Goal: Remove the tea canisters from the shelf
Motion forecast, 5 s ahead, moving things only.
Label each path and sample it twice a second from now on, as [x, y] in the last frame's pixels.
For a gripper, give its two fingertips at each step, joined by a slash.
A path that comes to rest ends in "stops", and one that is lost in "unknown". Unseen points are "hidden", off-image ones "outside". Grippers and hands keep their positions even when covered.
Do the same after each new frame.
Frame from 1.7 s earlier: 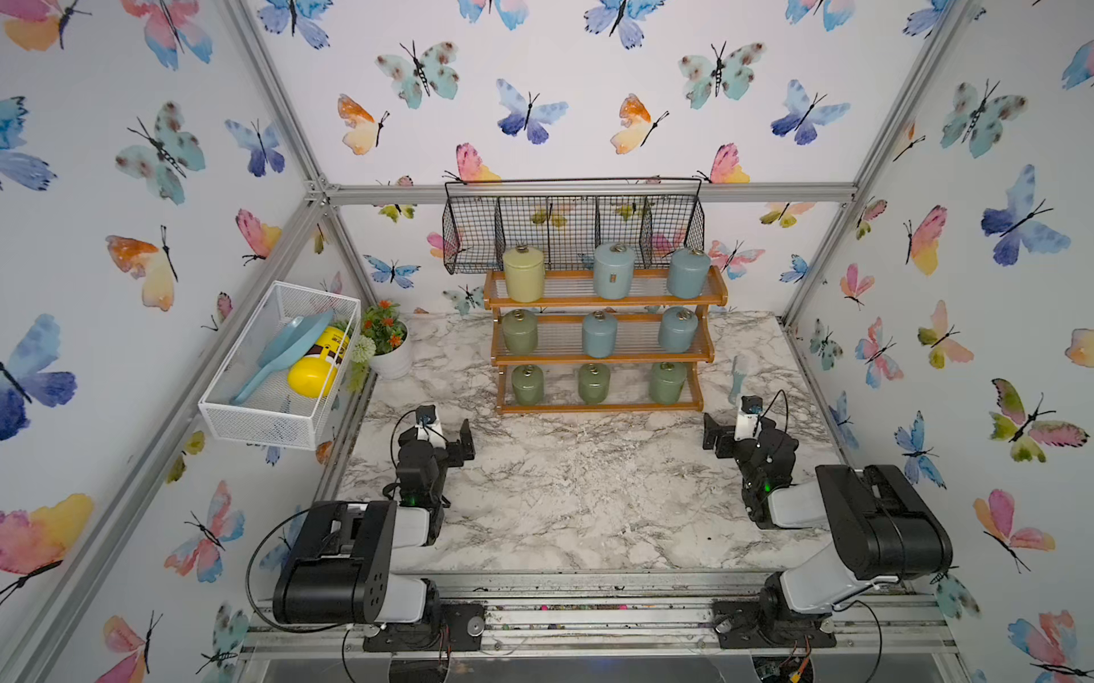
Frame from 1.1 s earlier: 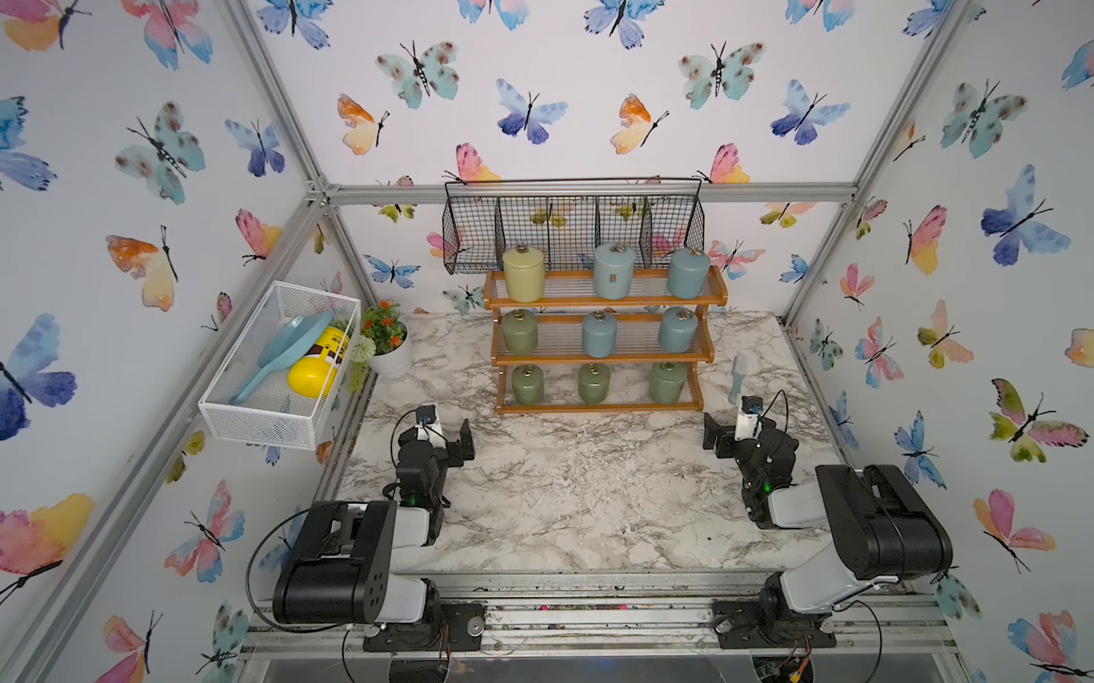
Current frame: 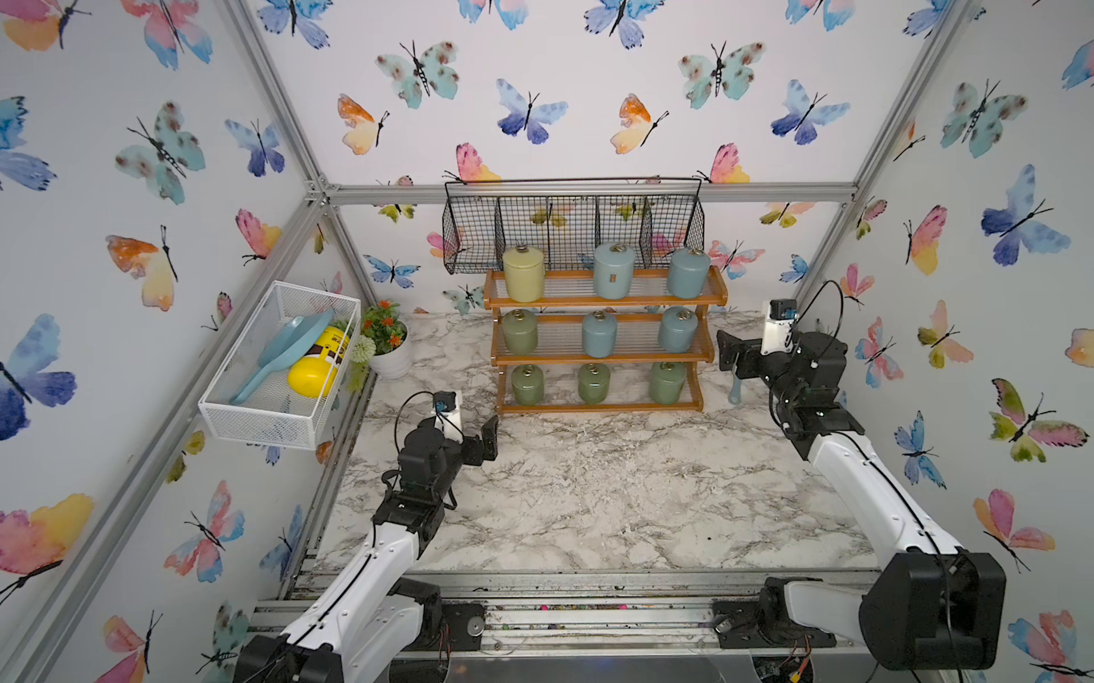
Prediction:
blue tea canister: [687, 273] [687, 273] [687, 273] [687, 273] [687, 273] [687, 273] [688, 273] [690, 273] [679, 302] [650, 376] [622, 449]
robot's left gripper: [452, 414]/[496, 418] [473, 426]/[516, 431] [487, 427]/[529, 435] [489, 425]/[531, 433] [491, 430]/[532, 437] [491, 432]/[531, 439] [490, 433]/[531, 440] [492, 423]/[533, 431] stops
robot's right gripper: [721, 333]/[766, 327] [705, 275]/[745, 266] [683, 261]/[720, 251] [676, 262]/[712, 253] [666, 261]/[702, 252] [660, 263]/[694, 255] [664, 262]/[694, 255] [664, 262]/[695, 255] [667, 269]/[698, 259] [619, 368]/[644, 351] [599, 455]/[619, 431]

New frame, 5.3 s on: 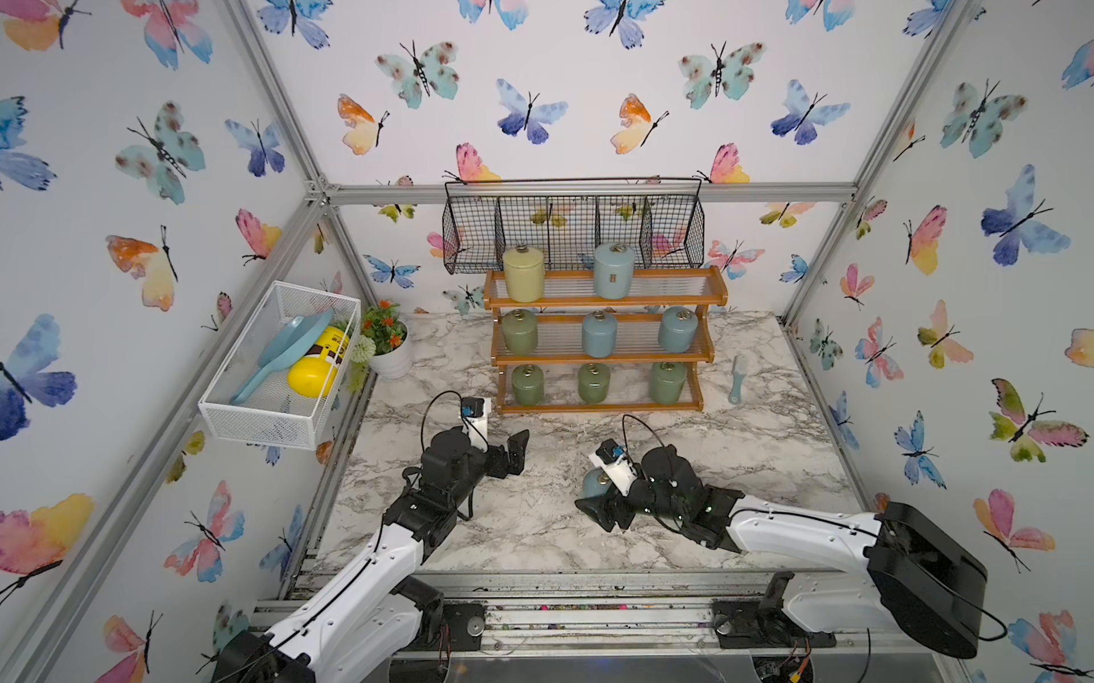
blue tea canister: [600, 488] [590, 500] [591, 507] stops
robot's left gripper: [486, 426]/[528, 433] [487, 425]/[529, 433] [487, 430]/[528, 436] [487, 436]/[528, 441] [485, 434]/[526, 440] [483, 435]/[525, 440] [483, 435]/[525, 440] [482, 432]/[524, 438] [497, 371]/[542, 384] [570, 291]/[616, 311] [591, 265]/[638, 282]
robot's right gripper: [575, 502]/[594, 473] [563, 511]/[583, 484] [565, 516]/[586, 490] [563, 516]/[584, 490] [560, 521]/[587, 489] [564, 517]/[590, 487] [572, 520]/[596, 493] [570, 518]/[599, 487] [566, 457]/[601, 428] [596, 436]/[633, 417] [601, 447]/[637, 429]

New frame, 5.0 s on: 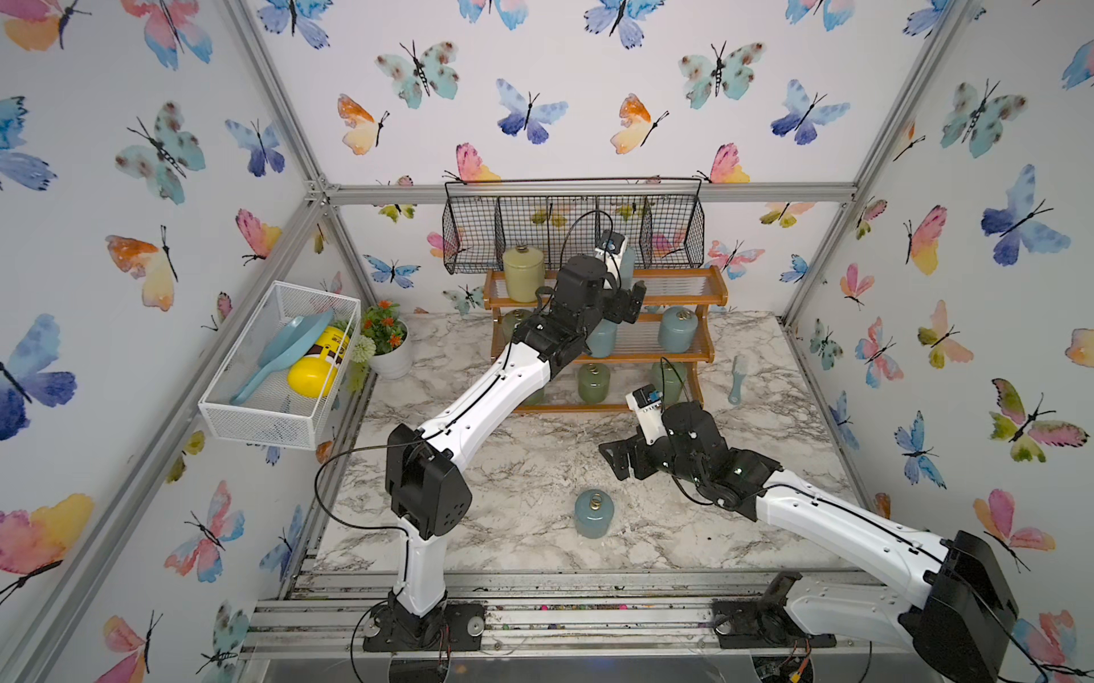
light blue tea canister: [614, 271] [617, 271] [621, 271] [620, 271] [619, 270] [615, 273] [607, 280] [579, 319] [535, 386] [525, 463] [533, 493]
robot's left gripper: [591, 265]/[638, 282] [590, 254]/[638, 268] [583, 250]/[630, 262] [585, 249]/[629, 261] [588, 246]/[630, 259] [596, 247]/[631, 260] [592, 256]/[626, 270] [560, 294]/[597, 310] [517, 365]/[554, 378] [506, 448]/[540, 461] [521, 478]/[553, 495]
robot's right gripper: [601, 447]/[637, 429] [602, 452]/[638, 435] [603, 453]/[638, 436] [602, 454]/[637, 437] [601, 455]/[636, 439] [602, 457]/[637, 441] [604, 456]/[638, 440] [608, 453]/[643, 437] [613, 443]/[650, 427] [618, 431]/[655, 414] [618, 432]/[655, 415]

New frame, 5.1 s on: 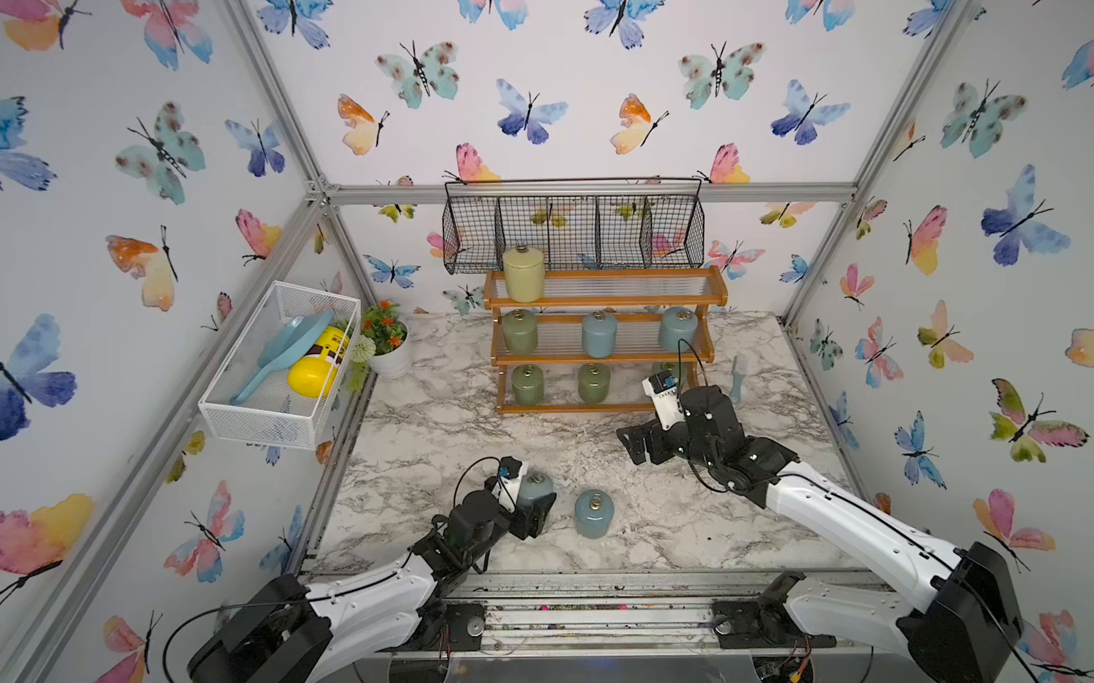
robot's left gripper: [522, 478]/[554, 495] [531, 479]/[562, 498] [524, 487]/[561, 506] [524, 485]/[563, 506] [517, 449]/[561, 467] [496, 439]/[538, 450] [505, 446]/[542, 457] stops
robot's right gripper: [619, 431]/[656, 414] [618, 432]/[656, 415] [620, 435]/[657, 418] [620, 434]/[657, 417] [594, 378]/[631, 358] [546, 308]/[580, 283] [526, 295]/[557, 268] [518, 281]/[549, 255] [511, 275]/[542, 250] [507, 275]/[537, 252] [505, 272]/[533, 250]

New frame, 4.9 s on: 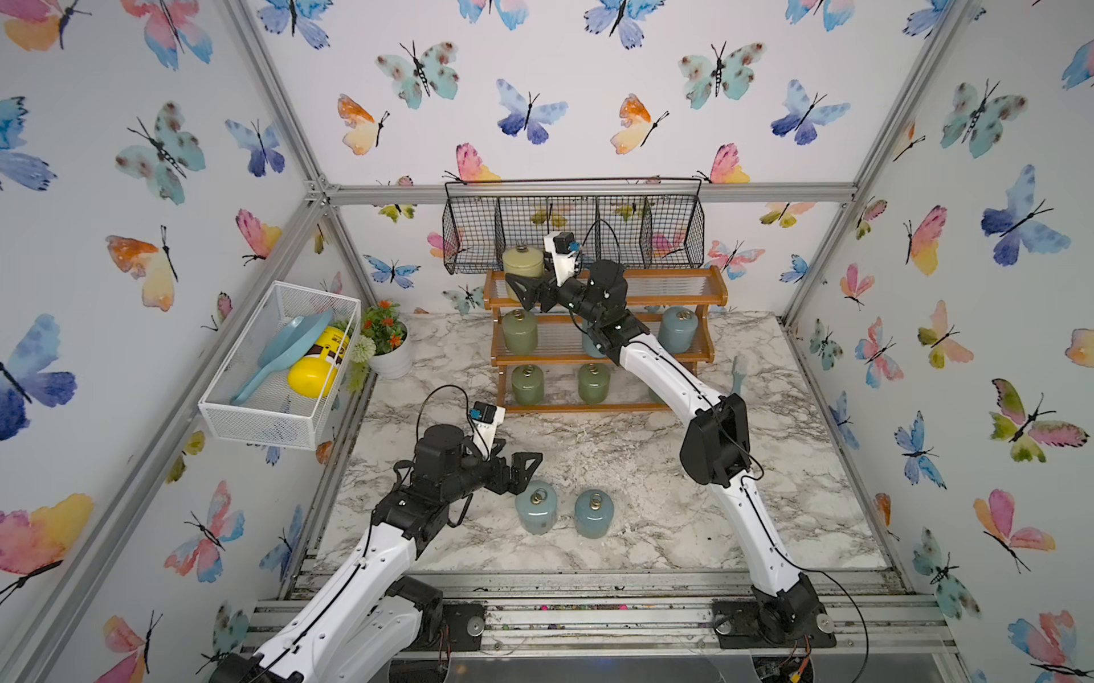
yellow tea canister: [525, 273] [525, 273] [528, 273] [545, 273] [555, 276] [565, 278] [566, 277] [566, 277] [573, 285] [609, 332] [645, 417]
robot's right gripper: [505, 272]/[534, 250] [507, 270]/[531, 252] [510, 272]/[534, 253] [526, 273]/[551, 253] [537, 281]/[563, 261] [548, 278]/[574, 259] [543, 269]/[571, 248] [542, 264]/[566, 245] [551, 274]/[576, 254] [588, 324]/[615, 300] [625, 413]/[650, 388]

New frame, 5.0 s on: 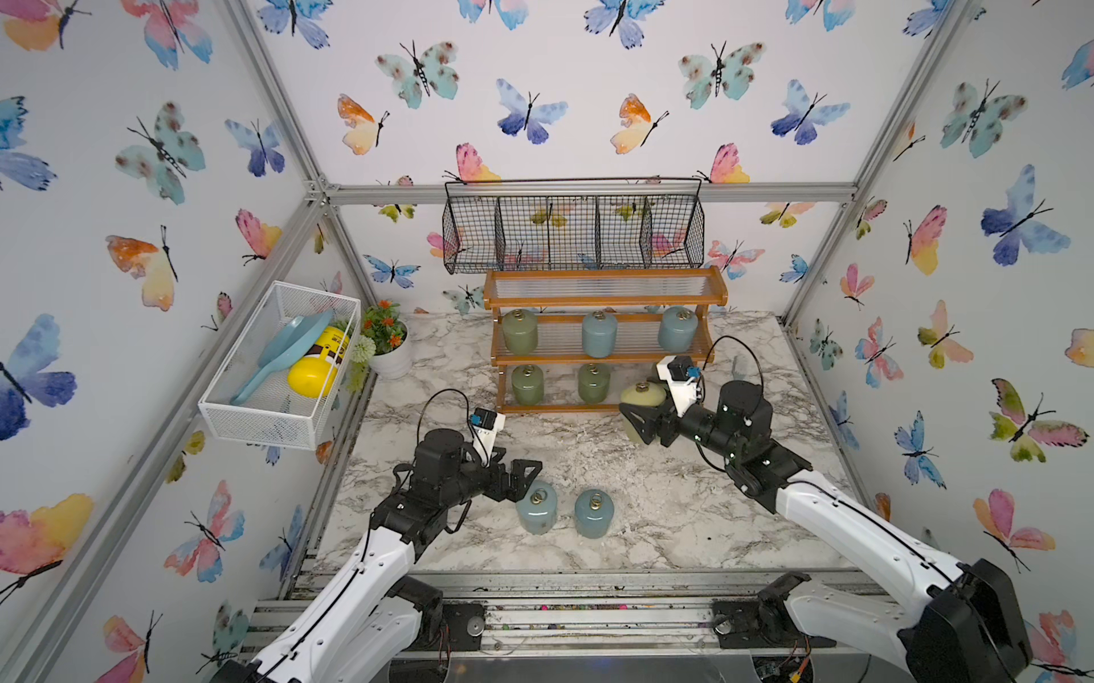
yellow tea canister: [644, 413] [654, 467] [660, 499] [659, 500] [659, 501] [658, 503] stops
robot's left gripper: [506, 452]/[541, 465] [506, 452]/[541, 465] [507, 451]/[542, 464] [507, 449]/[542, 462] [507, 449]/[542, 461] [508, 447]/[543, 459] [508, 447]/[543, 459] [508, 447]/[543, 459] [502, 435]/[539, 447] [498, 388]/[539, 395] [499, 352]/[541, 356]
robot's right gripper: [623, 407]/[648, 383] [638, 474]/[659, 452] [641, 488]/[663, 469] [637, 486]/[660, 468] [633, 486]/[656, 467] [634, 491]/[659, 472] [633, 494]/[659, 476] [631, 499]/[658, 482] [630, 478]/[660, 462] [629, 457]/[664, 440] [627, 451]/[663, 435]

